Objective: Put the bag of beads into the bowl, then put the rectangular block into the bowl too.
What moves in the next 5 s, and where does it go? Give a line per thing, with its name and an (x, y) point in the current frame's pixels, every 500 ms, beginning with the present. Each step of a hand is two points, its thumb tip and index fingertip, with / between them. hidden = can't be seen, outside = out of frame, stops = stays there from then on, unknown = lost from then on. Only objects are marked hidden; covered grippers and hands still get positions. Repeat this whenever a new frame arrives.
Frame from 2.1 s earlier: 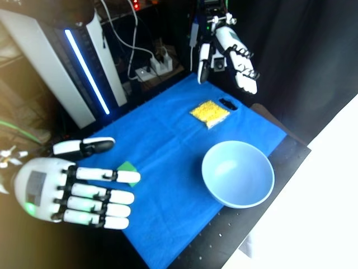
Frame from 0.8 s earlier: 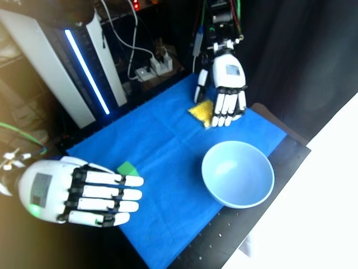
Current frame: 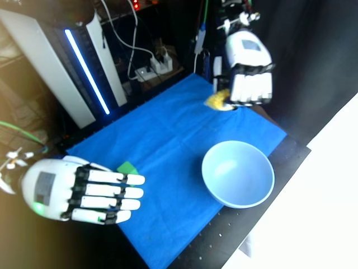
bag of yellow beads: (224, 100) (228, 131) (237, 161) (230, 180) stops
left robot hand: (116, 174)/(144, 180) (117, 176)/(144, 182) (119, 175)/(146, 180) (119, 168)/(147, 174) (120, 153)/(148, 161) (121, 154)/(152, 166) (119, 165)/(149, 175) (122, 167)/(145, 175) (126, 167)/(143, 173) (131, 167)/(140, 171) (131, 164)/(144, 170)
right robot hand: (216, 95)/(229, 107) (220, 125)/(237, 141) (223, 141)/(257, 166) (209, 126)/(258, 156) (198, 100)/(234, 112) (197, 92)/(232, 100) (197, 92)/(233, 100) (197, 93)/(232, 101) (196, 94)/(231, 102) (196, 95)/(230, 104) (194, 95)/(228, 105)

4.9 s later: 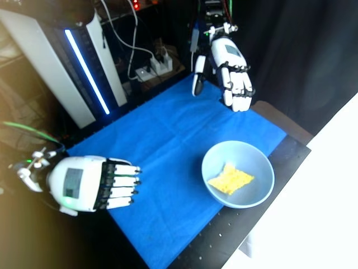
green rectangular block: hidden hidden (123, 177) (123, 177) (124, 178) (124, 178) (129, 174) (160, 157) hidden hidden hidden
left robot hand: (131, 166)/(140, 170) (129, 155)/(162, 171) (129, 161)/(159, 175) (128, 168)/(157, 177) (123, 167)/(152, 180) (121, 168)/(146, 181) (121, 168)/(146, 177) (153, 151)/(180, 157) (218, 151)/(237, 153) (215, 130)/(266, 131) (183, 102)/(266, 104)
right robot hand: (195, 95)/(228, 105) (193, 95)/(228, 106) (192, 95)/(227, 106) (192, 95)/(226, 106) (192, 95)/(225, 107) (192, 95)/(225, 107) (190, 95)/(224, 108) (190, 96)/(225, 108) (193, 96)/(229, 108) (194, 94)/(233, 105) (194, 92)/(235, 101)

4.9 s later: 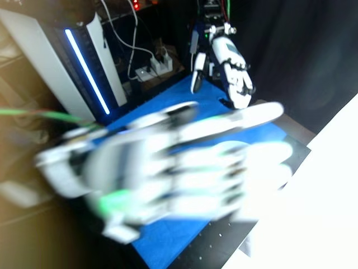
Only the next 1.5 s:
left robot hand: (196, 107)/(282, 109) (131, 83)/(198, 84) (65, 60)/(113, 59) (0, 36)/(28, 34)

